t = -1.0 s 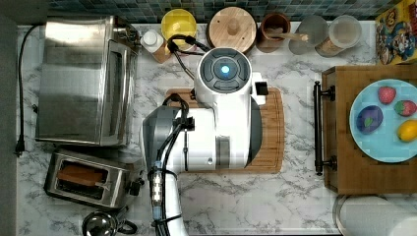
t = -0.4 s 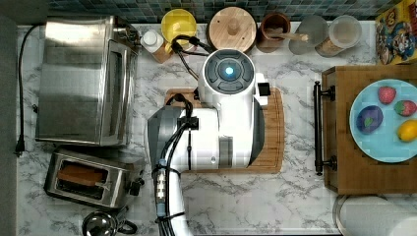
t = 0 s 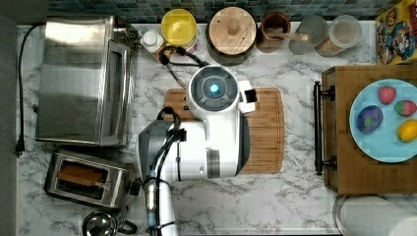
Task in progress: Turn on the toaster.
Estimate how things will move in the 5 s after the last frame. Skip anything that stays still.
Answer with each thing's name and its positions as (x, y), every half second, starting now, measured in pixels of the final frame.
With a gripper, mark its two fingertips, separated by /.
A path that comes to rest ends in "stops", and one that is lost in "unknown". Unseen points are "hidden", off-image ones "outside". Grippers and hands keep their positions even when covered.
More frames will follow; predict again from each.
gripper: (213, 116)/(207, 112) (185, 134)/(180, 132) (156, 156)/(150, 154) (149, 172)/(144, 170) (153, 191)/(148, 191) (137, 193)/(132, 193) (130, 194)/(124, 194) (134, 195)/(127, 194) (138, 186)/(132, 186) (142, 186)/(136, 185) (142, 186)/(137, 185)

